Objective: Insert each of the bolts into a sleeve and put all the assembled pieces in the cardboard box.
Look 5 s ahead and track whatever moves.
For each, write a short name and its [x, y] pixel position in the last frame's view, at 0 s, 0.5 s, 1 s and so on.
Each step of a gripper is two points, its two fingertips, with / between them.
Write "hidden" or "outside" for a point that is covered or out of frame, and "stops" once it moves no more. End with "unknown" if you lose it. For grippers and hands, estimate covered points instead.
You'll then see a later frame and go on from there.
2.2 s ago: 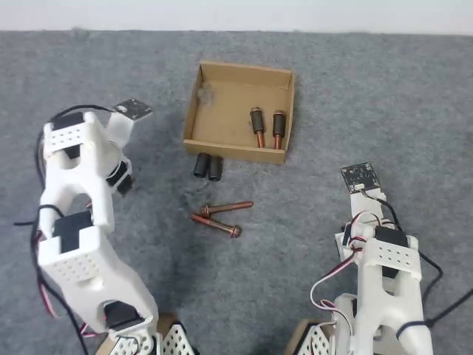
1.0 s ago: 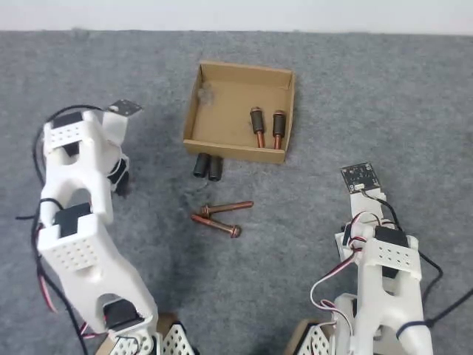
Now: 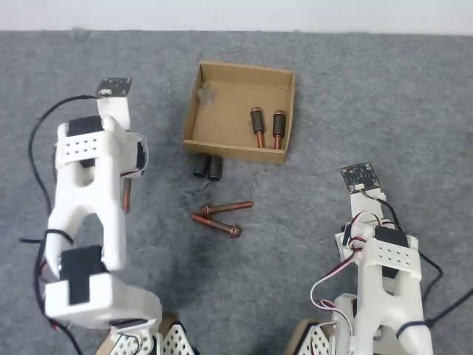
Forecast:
copper bolt: [128, 185] [151, 178] [169, 177] [149, 166] stops
black sleeve: hidden hidden hidden hidden hidden hidden [319, 143] [298, 130] [283, 117] [249, 114] [237, 135]
left gripper: [123, 170]/[133, 171] [146, 163]/[155, 163] [163, 161]/[172, 160] [141, 152]/[151, 149] stops
right gripper: [349, 228]/[362, 225] [349, 228]/[362, 225] [349, 228]/[362, 225] [349, 228]/[362, 225] [336, 201]/[350, 198] [324, 175]/[338, 171] [311, 149]/[326, 144] [290, 133]/[305, 129] [275, 119]/[290, 116] [241, 117]/[256, 113] [229, 138]/[245, 134]

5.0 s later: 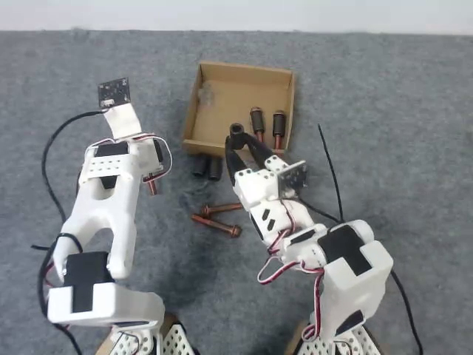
copper bolt: [147, 166] [147, 167] [139, 162] [148, 131] [179, 118] [217, 116] [242, 132] [241, 141] [236, 152] stops
black sleeve: [237, 135] [251, 164] [256, 173] [256, 175] [256, 177] [248, 180] stops
left gripper: [138, 152]/[148, 150] [138, 152]/[148, 150] [130, 146]/[139, 143] [140, 118]/[152, 116] [173, 106]/[187, 105] [210, 104]/[227, 106] [236, 123]/[252, 126] [234, 131]/[251, 134] [228, 142]/[245, 145] stops
right gripper: [229, 138]/[245, 134] [242, 166]/[259, 161] [247, 176]/[263, 171] [248, 177]/[264, 173] [247, 179]/[263, 174] [239, 183]/[256, 177] stops

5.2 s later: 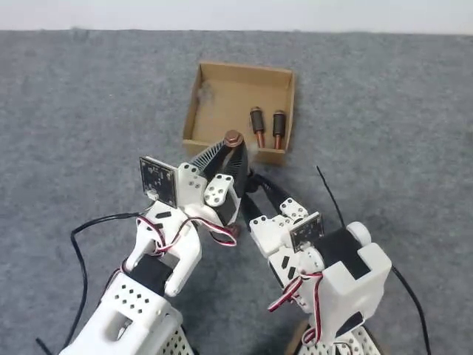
copper bolt: [235, 150] [236, 152] [239, 155] [241, 159] [243, 164] [246, 172] [246, 173] [248, 174] [250, 175] [252, 177] [255, 179]
left gripper: [225, 141]/[242, 143] [227, 143]/[244, 145] [231, 145]/[247, 148] [233, 148]/[249, 151] [235, 153]/[251, 156] [237, 159]/[253, 163] [238, 160]/[253, 164] [241, 162]/[259, 165] [242, 160]/[261, 164] [239, 155]/[259, 160] [235, 150]/[256, 155]
right gripper: [241, 181]/[256, 176] [241, 181]/[256, 176] [241, 181]/[257, 176] [243, 181]/[258, 176] [244, 182]/[260, 177] [244, 183]/[263, 179] [245, 183]/[263, 179] [246, 182]/[265, 177] [247, 181]/[266, 177] stops

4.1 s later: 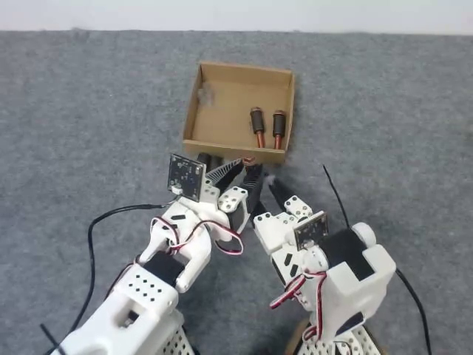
copper bolt: [251, 175] [253, 177] [255, 180] [256, 181] [260, 179] [261, 179] [261, 179] [277, 160] [286, 133] [278, 110] [272, 108]
black sleeve: [253, 177] [255, 177] [256, 177] [256, 177] [260, 176] [260, 176] [260, 176] [277, 156] [285, 128] [276, 104] [270, 100]
left gripper: [242, 159]/[262, 164] [238, 154]/[258, 159] [234, 149]/[255, 154] [221, 145]/[242, 149] [150, 148]/[172, 145] [121, 168]/[142, 163] [129, 187]/[148, 182] [132, 194]/[144, 192] [137, 198]/[143, 197] [145, 200]/[150, 200] [146, 200]/[151, 200]
right gripper: [247, 181]/[266, 177] [247, 180]/[265, 175] [247, 179]/[264, 173] [248, 177]/[264, 172] [252, 176]/[268, 170] [253, 175]/[269, 170] [253, 175]/[269, 170] [269, 156]/[285, 152] [277, 129]/[294, 125] [269, 106]/[284, 101] [264, 105]/[278, 101]

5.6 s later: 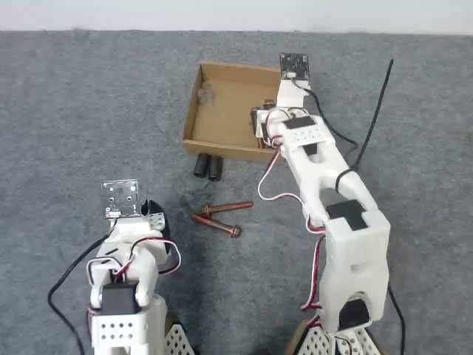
copper bolt: [270, 122] [264, 125] [259, 128] hidden hidden [259, 128] stops
black sleeve: [270, 115] [264, 118] [258, 122] hidden hidden [259, 123] [259, 123] [259, 123] [259, 123] hidden hidden
bolt with black sleeve: [258, 127] [252, 128] [246, 129] hidden hidden [247, 129] [247, 129] [247, 129] [247, 129] hidden hidden
black sleeve: [215, 168] [215, 168] [215, 168] [215, 168] hidden hidden hidden hidden hidden [246, 182] [280, 189]
right gripper: [263, 118]/[277, 117] [262, 122]/[277, 120] [260, 125]/[278, 124] [236, 152]/[253, 148] [220, 158]/[237, 153] [207, 164]/[223, 158] [206, 168]/[224, 163] [207, 170]/[223, 168] [209, 170]/[224, 168] [233, 181]/[247, 180] [273, 192]/[287, 191]

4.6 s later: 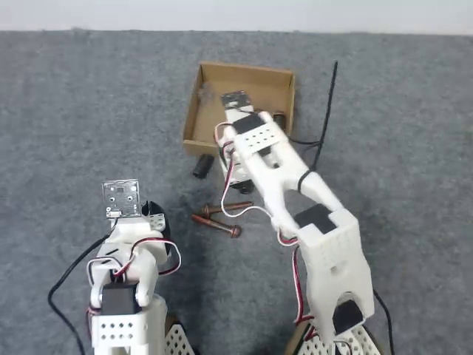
black sleeve: [246, 182] [288, 191] [322, 205] [330, 216] [339, 226] stops
left gripper: [146, 201]/[151, 201] [146, 201]/[151, 201] [146, 201]/[151, 201] [146, 201]/[151, 201] [146, 201]/[151, 201] [146, 201]/[151, 201] [146, 201]/[151, 201] [146, 201]/[151, 201] [151, 192]/[156, 193] [180, 212]/[194, 212] [190, 203]/[204, 204]
right gripper: [239, 184]/[253, 183] [281, 194]/[296, 193] [315, 208]/[330, 208] [324, 217]/[339, 217] [332, 225]/[347, 227] stops

